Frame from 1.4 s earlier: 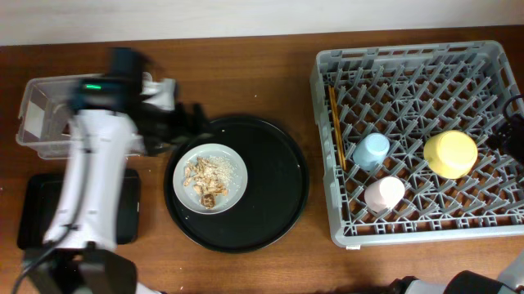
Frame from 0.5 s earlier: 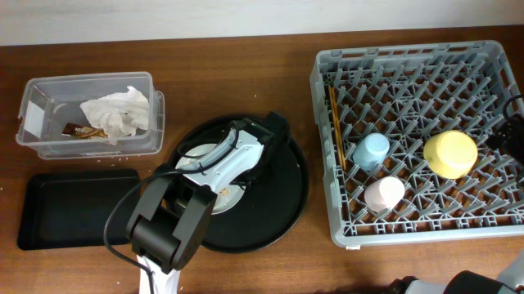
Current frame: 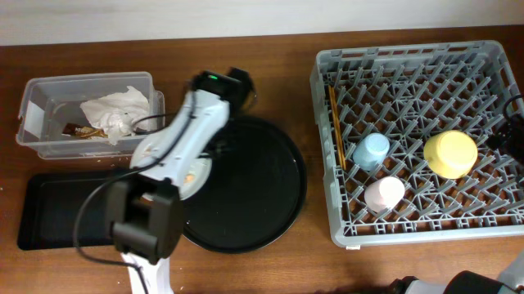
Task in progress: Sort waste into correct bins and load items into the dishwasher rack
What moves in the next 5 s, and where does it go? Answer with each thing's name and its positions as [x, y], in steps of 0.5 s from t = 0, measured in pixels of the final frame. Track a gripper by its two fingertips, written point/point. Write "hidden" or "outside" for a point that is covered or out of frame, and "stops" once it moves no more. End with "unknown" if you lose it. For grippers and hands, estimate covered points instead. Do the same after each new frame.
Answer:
small grey plate: [171, 166] [142, 170] [113, 174] [84, 179] [88, 175] [207, 169] [231, 174] [236, 176] [235, 176] [260, 158] [361, 84]
food scraps: [170, 167] [141, 184] [111, 200] [81, 216] stops
robot's left gripper: [213, 160]/[213, 160] [88, 137]/[88, 137] [95, 137]/[95, 137] [61, 153]/[61, 153] [62, 157]/[62, 157] [253, 169]/[253, 169] [245, 148]/[268, 149] [71, 142]/[110, 112] stops
robot's right gripper: [493, 144]/outside [493, 144]/outside [493, 144]/outside [493, 144]/outside [493, 144]/outside [493, 144]/outside [493, 144]/outside [398, 128]/[430, 148] [263, 167]/[280, 165] [278, 160]/[278, 160] [407, 94]/[407, 94]

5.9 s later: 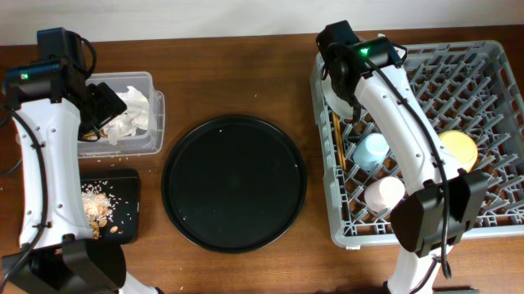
robot's left gripper: [71, 142]/[111, 112] [71, 142]/[111, 112] [71, 142]/[111, 112] [71, 142]/[111, 112] [71, 142]/[110, 112] [71, 141]/[110, 112] [71, 143]/[111, 114] [133, 180]/[172, 167] [134, 194]/[177, 192] [122, 190]/[168, 187] [122, 190]/[168, 187]
robot's right gripper: [379, 98]/[379, 98] [350, 101]/[388, 114] [348, 152]/[404, 155] [310, 163]/[361, 161] [350, 185]/[386, 180] [353, 183]/[395, 174] stops

